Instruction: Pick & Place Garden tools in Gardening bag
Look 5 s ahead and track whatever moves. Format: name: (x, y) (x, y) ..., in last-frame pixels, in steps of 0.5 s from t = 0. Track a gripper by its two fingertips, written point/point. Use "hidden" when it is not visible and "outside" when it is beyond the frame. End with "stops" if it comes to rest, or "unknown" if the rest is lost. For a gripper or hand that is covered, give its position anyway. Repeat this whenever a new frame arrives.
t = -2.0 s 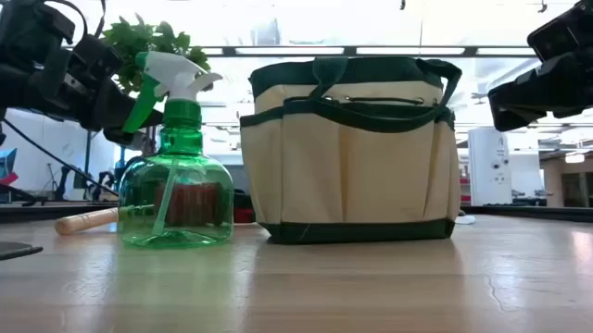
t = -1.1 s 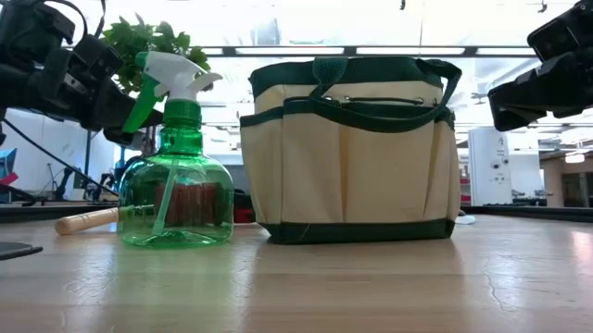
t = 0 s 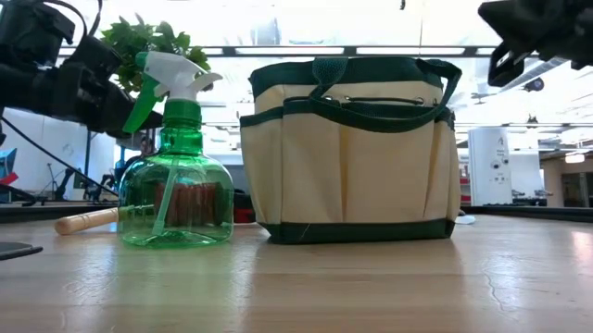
wooden-handled shiny trowel: (445, 216) (445, 216) (445, 216) (445, 216) (445, 216) (445, 216) (451, 216) (465, 214) hidden (384, 11) (360, 30)
robot's left gripper: (170, 125)/(170, 124) (171, 126)/(171, 124) (172, 126)/(172, 125) (172, 126)/(172, 126) (171, 129)/(171, 128) (168, 137)/(168, 136) stops
robot's right gripper: (475, 15)/(475, 15) (466, 26)/(466, 26) (437, 58)/(437, 58) (459, 121)/(461, 122) (448, 149)/(464, 153) (436, 189)/(461, 192) (446, 217)/(467, 216) (448, 219)/(452, 219) (411, 158)/(414, 160) (360, 4)/(360, 9) (320, 7)/(318, 13)

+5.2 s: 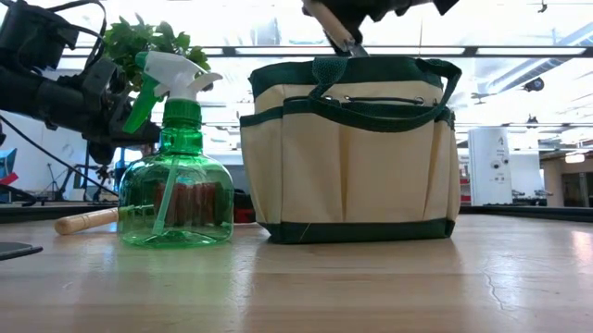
beige and green gardening bag: (349, 150) (349, 150) (350, 150) (356, 150) (365, 150) stops
wooden-handled shiny trowel: (347, 41) (353, 80) hidden hidden hidden hidden hidden hidden hidden hidden hidden
robot's right gripper: (308, 6)/(306, 13) (323, 55)/(320, 60) (316, 123)/(314, 127) (326, 146)/(324, 149) (323, 132)/(317, 147) (368, 66)/(362, 82) (469, 51)/(467, 66) outside outside outside outside

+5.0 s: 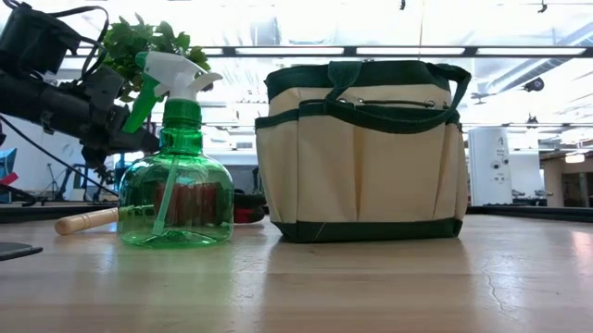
beige and green gardening bag: (362, 151) (362, 151) (362, 151) (362, 151) (362, 151) (362, 151) (363, 151) (369, 152) (377, 149) (388, 140) (409, 135)
wooden-handled gray metal garden tool: hidden (543, 152) (476, 63) (419, 2) hidden hidden hidden hidden hidden hidden hidden
robot's right gripper: outside (566, 158)/(565, 162) (445, 30)/(444, 34) outside (366, 18)/(363, 22) (361, 76)/(357, 80) (382, 128)/(377, 132) (384, 182)/(381, 184) (391, 168)/(377, 177) (381, 100)/(365, 121) (400, 138)/(384, 153)

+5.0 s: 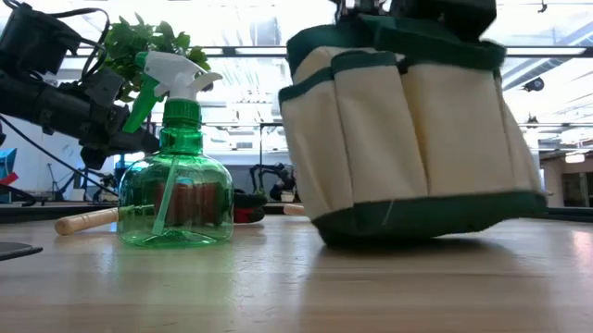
robot's left gripper: (164, 150)/(164, 149) (164, 150)/(164, 150) (163, 151)/(164, 150) (163, 151)/(164, 151) (163, 151)/(164, 151) (163, 152)/(163, 151) (163, 152)/(163, 151) (119, 154)/(123, 149) (122, 185)/(126, 179) (102, 213)/(115, 202) (115, 226)/(130, 214)
robot's right gripper: (400, 138)/(384, 153) (416, 144)/(397, 161) (414, 146)/(399, 154) (413, 136)/(400, 145) (408, 93)/(392, 108) outside/(396, 13) outside outside/(411, 1) (415, 2)/(412, 8) stops

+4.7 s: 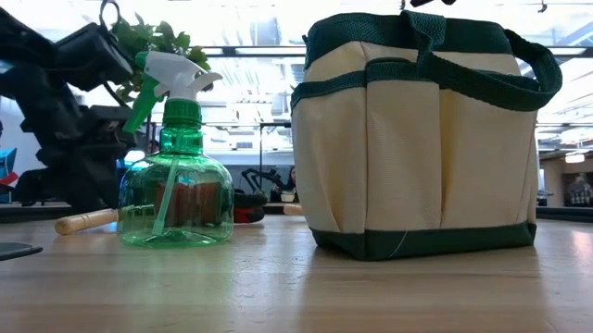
garden tool with light wooden handle: (113, 216) (121, 216) (114, 216) (122, 176) hidden hidden hidden hidden (327, 19) stops
red and black gardening gloves: (209, 204) (214, 204) (225, 204) (237, 204) stops
robot's left gripper: (101, 220)/(116, 208) (110, 239)/(125, 230) (119, 234)/(125, 230) (139, 187)/(143, 181) (183, 82)/(183, 74) outside outside outside outside outside outside
robot's right gripper: (416, 4)/(413, 8) (415, 3)/(412, 8) (415, 3)/(412, 8) (415, 5)/(413, 9) (412, 12)/(409, 17) outside outside outside outside outside outside

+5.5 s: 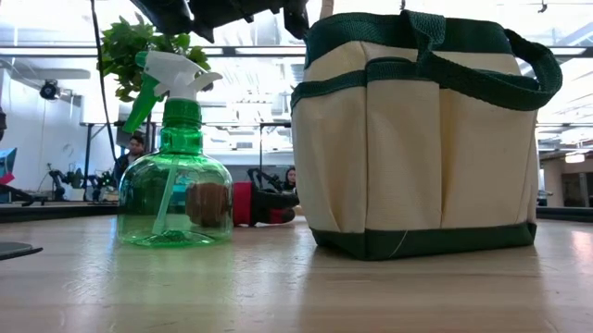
beige and green gardening bag: (419, 136) (419, 136) (419, 136) (420, 136) (425, 137) (437, 136) (446, 135) stops
garden tool with light wooden handle: (325, 19) (327, 21) (345, 25) (365, 28) hidden hidden hidden hidden hidden hidden hidden
robot's left gripper: outside outside outside (294, 2)/outside (273, 17)/outside (272, 27)/(270, 2) (271, 29)/(269, 3) (271, 29)/(269, 3) (271, 29)/(269, 3) (266, 37)/(264, 12) (250, 53)/(249, 33)
robot's right gripper: outside outside outside outside outside (408, 84)/(408, 84) (395, 123)/(395, 123) (396, 126)/(396, 126) (416, 114)/(399, 131) (386, 5)/(369, 27) (326, 75)/(324, 81)

